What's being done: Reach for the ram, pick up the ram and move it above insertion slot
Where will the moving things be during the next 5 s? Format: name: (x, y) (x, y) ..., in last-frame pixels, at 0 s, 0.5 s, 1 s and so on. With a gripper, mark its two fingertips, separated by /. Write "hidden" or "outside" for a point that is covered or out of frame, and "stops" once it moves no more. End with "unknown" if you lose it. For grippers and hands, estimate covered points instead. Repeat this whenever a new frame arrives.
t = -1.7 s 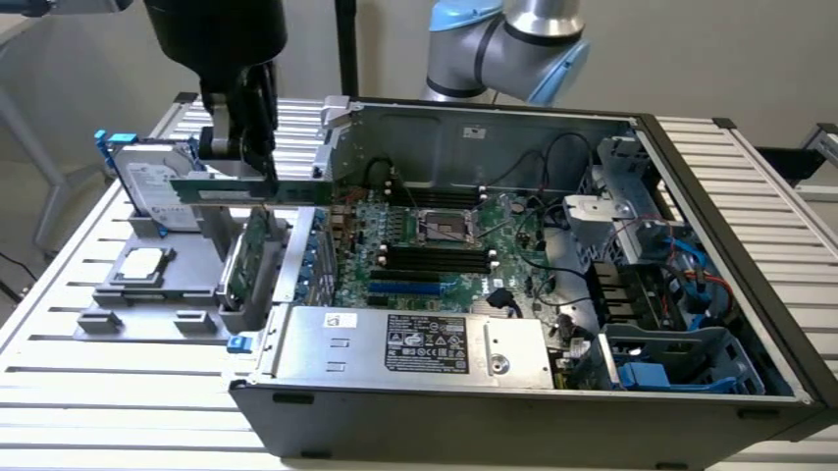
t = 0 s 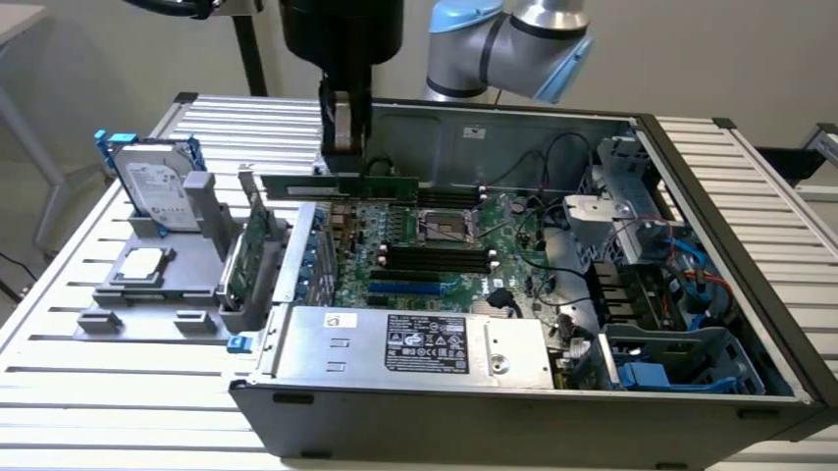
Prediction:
green RAM stick: (340, 187) (358, 180) (376, 173) (394, 165) (412, 158) (422, 154) (429, 153) (435, 153) (438, 154) stops
robot gripper: (348, 190)/(350, 184) (367, 182)/(368, 177) (386, 175)/(387, 169) (405, 167)/(406, 162) (424, 160)/(424, 154) (433, 157)/(433, 151) (440, 156)/(440, 150) (446, 156)/(446, 150) (449, 156)/(449, 151) stops

